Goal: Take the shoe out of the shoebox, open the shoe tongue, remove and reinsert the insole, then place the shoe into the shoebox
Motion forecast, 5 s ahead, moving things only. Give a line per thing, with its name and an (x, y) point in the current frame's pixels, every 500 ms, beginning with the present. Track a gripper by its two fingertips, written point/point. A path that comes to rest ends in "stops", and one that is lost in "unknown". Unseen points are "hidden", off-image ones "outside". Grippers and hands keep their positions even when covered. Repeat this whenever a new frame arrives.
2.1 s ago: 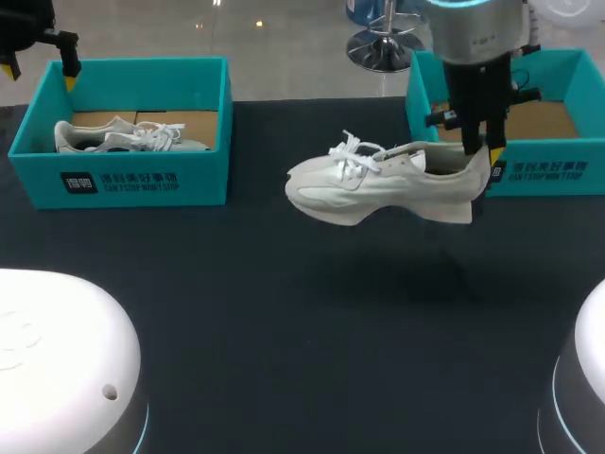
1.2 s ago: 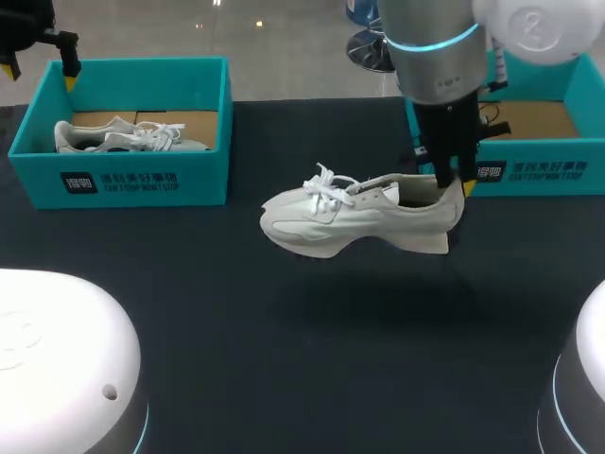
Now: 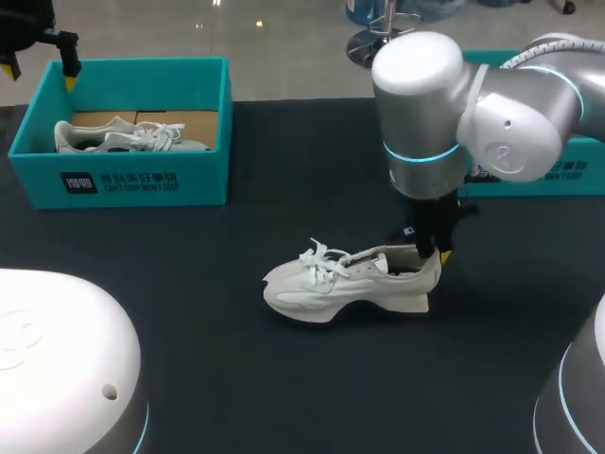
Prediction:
right gripper: (431, 264)/(442, 264) (427, 265)/(452, 254) (418, 260)/(464, 231) (424, 263)/(455, 223) (438, 266)/(446, 220) (457, 270)/(451, 222) (466, 271)/(457, 223) (475, 273)/(468, 226) (482, 277)/(477, 231) (478, 291)/(473, 246) (473, 303)/(468, 258)

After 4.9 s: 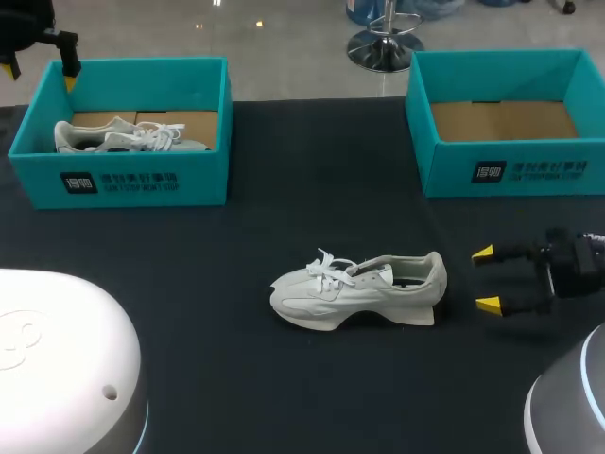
left gripper: (14, 80)/(70, 92) (14, 80)/(70, 92) (14, 80)/(70, 92) (14, 80)/(70, 92) (14, 80)/(70, 92) (14, 80)/(70, 92) (14, 80)/(70, 92) (30, 94)/(88, 102) (57, 116)/(117, 120) (84, 139)/(146, 138) (123, 164)/(176, 155)
right gripper: (475, 302)/(471, 257) (462, 307)/(458, 262) (449, 313)/(445, 266) (435, 312)/(432, 265) (426, 314)/(424, 268) (422, 314)/(421, 271) (418, 315)/(418, 274) stops

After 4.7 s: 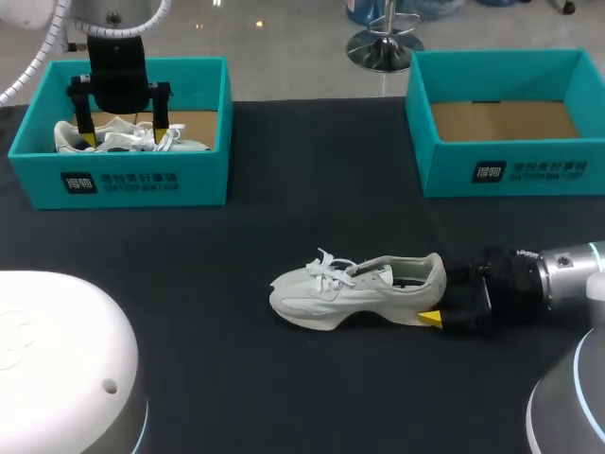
left gripper: (95, 148)/(158, 145) (142, 176)/(187, 161) (189, 204)/(217, 178) (230, 222)/(236, 189) (270, 234)/(246, 199) (306, 247)/(260, 219) (320, 245)/(261, 234) (362, 255)/(303, 245) (404, 265)/(346, 255) (400, 276)/(348, 266) (393, 287)/(349, 276)

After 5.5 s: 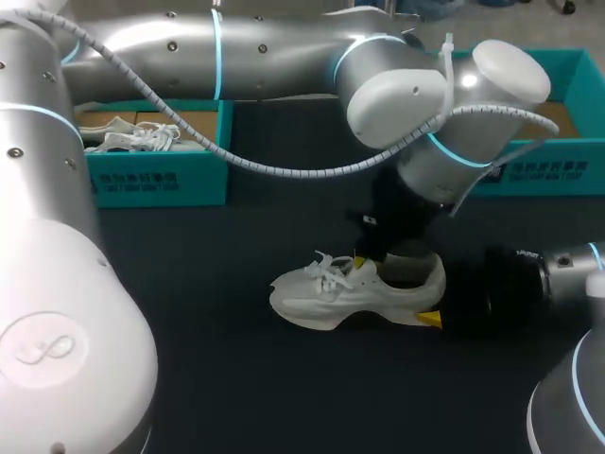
left gripper: (364, 270)/(356, 269) (336, 260)/(329, 258) (340, 260)/(331, 259) (344, 259)/(334, 259) (344, 260)/(330, 259) (335, 260)/(315, 260) (327, 261)/(301, 261) (329, 265)/(293, 252) (340, 276)/(306, 244) (350, 283)/(336, 251) (366, 286)/(360, 256)

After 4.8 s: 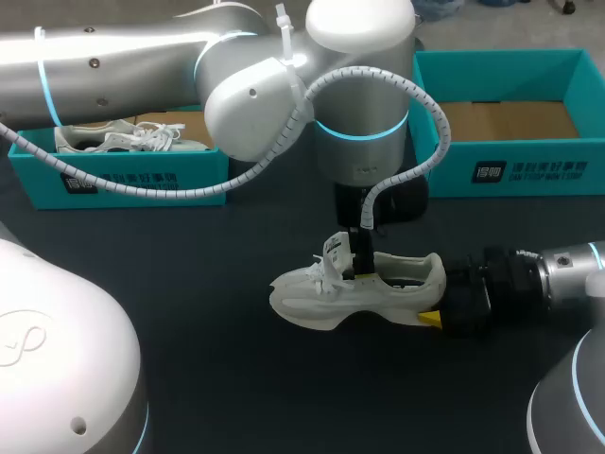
blue and black insole: (359, 297) (359, 297) (359, 297) (359, 297) (359, 297) (359, 297) (359, 297) (360, 294) (361, 290) (363, 286) (378, 286)
left gripper: (364, 283)/(357, 253) (370, 290)/(364, 262) (376, 296)/(371, 271) (381, 304)/(377, 281) (383, 309)/(380, 286) (382, 309)/(379, 287) (381, 306)/(379, 288) (379, 302)/(377, 287) (376, 296)/(374, 284) (372, 291)/(371, 281) (387, 292)/(386, 282)

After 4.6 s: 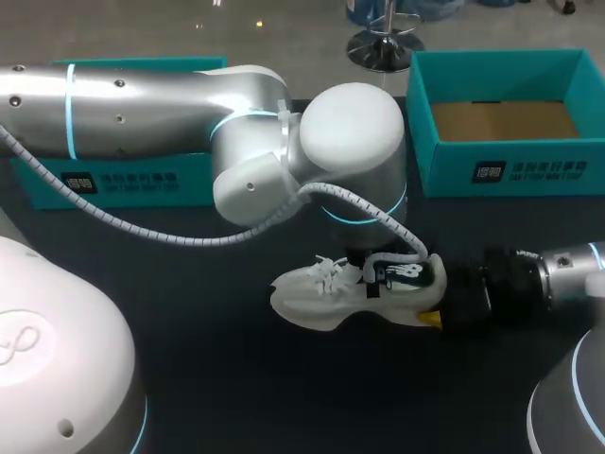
blue and black insole: (363, 285) (382, 286) (398, 286) (406, 286) (408, 287) (422, 272) (441, 201) (427, 68) (399, 55) (373, 53) (355, 49)
left gripper: (372, 290)/(371, 281) (390, 292)/(389, 283) (406, 293)/(405, 284) (411, 293)/(410, 283) (412, 292)/(411, 282) (431, 275)/(430, 265) (459, 187)/(455, 177) (436, 45)/(431, 33) (399, 20)/(396, 9) (372, 20)/(370, 8) (352, 17)/(351, 7)

